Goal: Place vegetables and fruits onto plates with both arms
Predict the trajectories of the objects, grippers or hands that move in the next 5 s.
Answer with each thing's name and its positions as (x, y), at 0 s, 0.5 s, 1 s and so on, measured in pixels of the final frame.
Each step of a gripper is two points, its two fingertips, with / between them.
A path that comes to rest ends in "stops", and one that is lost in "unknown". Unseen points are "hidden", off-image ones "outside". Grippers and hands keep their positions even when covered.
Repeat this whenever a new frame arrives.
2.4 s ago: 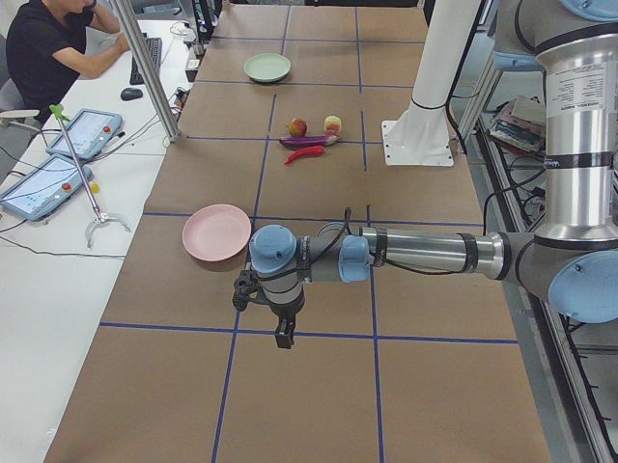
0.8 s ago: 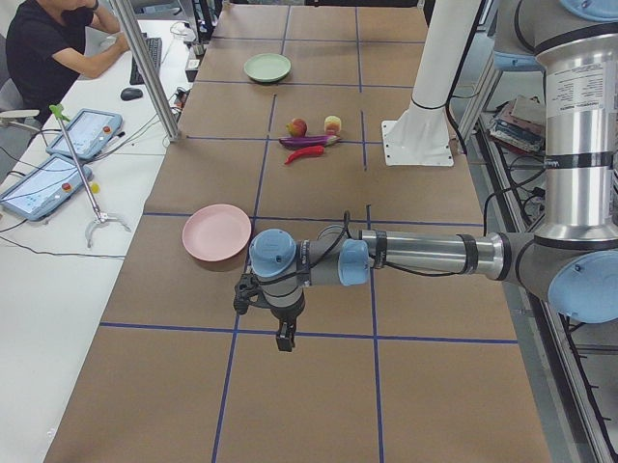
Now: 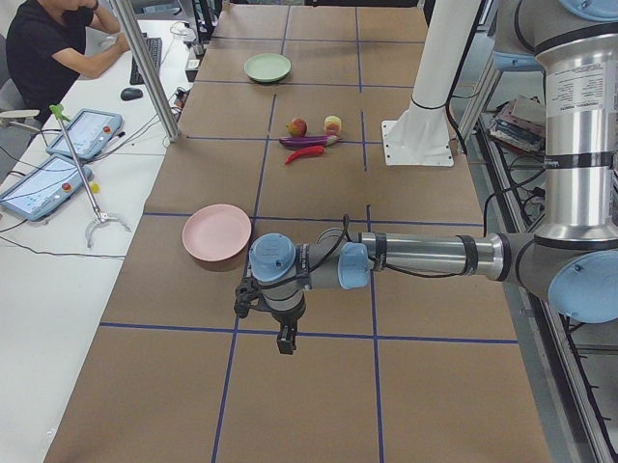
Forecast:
red pomegranate: (297, 127) (297, 127) (297, 127) (297, 127) (297, 127) (297, 127) (295, 119) (288, 100) (281, 80) (268, 56) (268, 55)
robot's left gripper: (291, 347)/(298, 313) (289, 340)/(296, 306) (288, 334)/(296, 300) (287, 332)/(295, 298) (286, 330)/(294, 297) (286, 329)/(294, 296) (285, 327)/(294, 294) (273, 301)/(284, 270) (267, 234)/(276, 209) (287, 176)/(294, 156) (310, 152)/(314, 135)
robot's right gripper: (317, 9)/(315, 1) (310, 22)/(309, 15) (301, 50)/(304, 44) (302, 89)/(307, 82) (293, 116)/(300, 107) (291, 126)/(299, 116) (292, 133)/(300, 122) (291, 126)/(297, 118) (281, 91)/(287, 83) (266, 62)/(269, 52) (263, 59)/(266, 47)

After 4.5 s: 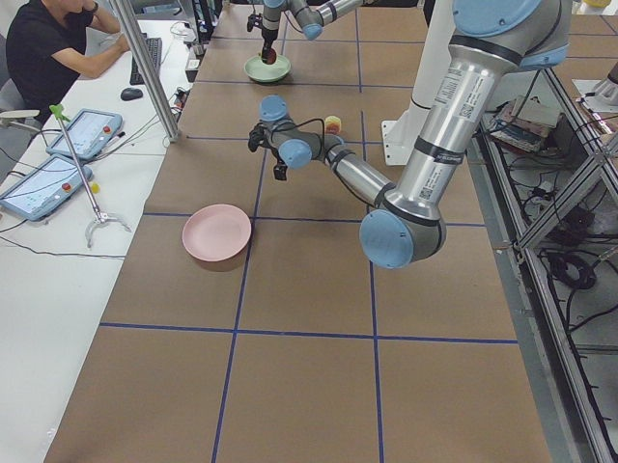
yellow peach: (332, 125) hidden hidden (332, 125) (332, 126) (332, 126) (332, 126) (331, 127) (314, 108) (291, 82) (268, 56)
purple eggplant: (308, 141) (308, 141) (308, 141) (306, 138) (283, 155) (248, 183) (217, 209) (208, 218) (205, 222) stops
robot's left gripper: (285, 178)/(292, 158) (310, 153)/(314, 135) (306, 147)/(310, 131) (302, 150)/(305, 140) (275, 144)/(277, 136) (233, 182)/(235, 175) (210, 218)/(212, 211) (199, 229)/(202, 222) (193, 221)/(200, 204) (227, 192)/(230, 172) (270, 167)/(267, 148)
robot's right gripper: (266, 63)/(270, 53) (263, 59)/(266, 47) (270, 58)/(273, 48) (279, 56)/(283, 48) (298, 75)/(304, 69) (320, 107)/(329, 100) (325, 123)/(334, 115) (326, 131)/(334, 122) (318, 116)/(325, 110) (283, 79)/(291, 73) (264, 59)/(270, 50)

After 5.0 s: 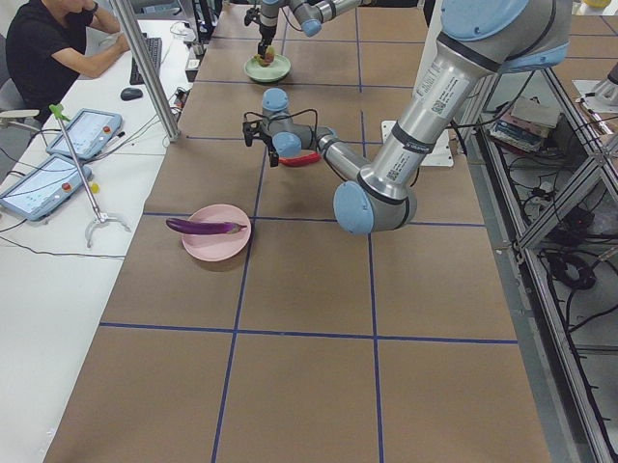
yellow peach: (267, 54) (260, 58) (254, 62) stops
red chili pepper: (300, 160) (300, 160) (299, 160) (269, 163) (240, 173) (230, 193) (220, 212) stops
robot's left gripper: (272, 167)/(269, 147) (302, 161)/(298, 145) (313, 162)/(311, 149) (297, 157)/(296, 153) (245, 180)/(243, 175) (230, 207)/(229, 201) (227, 218)/(225, 200) (230, 240)/(235, 217) (216, 276)/(233, 251) (242, 315)/(256, 283) (262, 319)/(272, 286)
robot's right gripper: (264, 59)/(270, 50) (261, 60)/(267, 50) (261, 61)/(268, 50) (271, 56)/(278, 46) (283, 48)/(289, 39) (287, 45)/(294, 37) (289, 43)/(296, 35) (297, 29)/(302, 21) (307, 11)/(307, 2) (317, 4)/outside (318, 5)/outside

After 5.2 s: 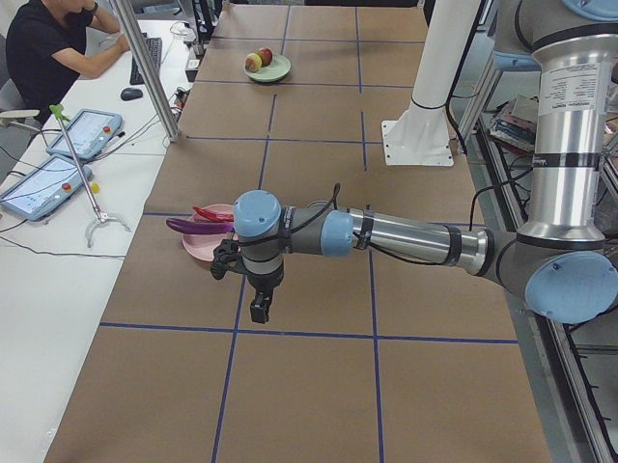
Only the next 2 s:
robot's left gripper: (264, 319)/(275, 286) (276, 315)/(286, 283) (285, 317)/(294, 285) (287, 320)/(295, 287) (289, 327)/(297, 294)

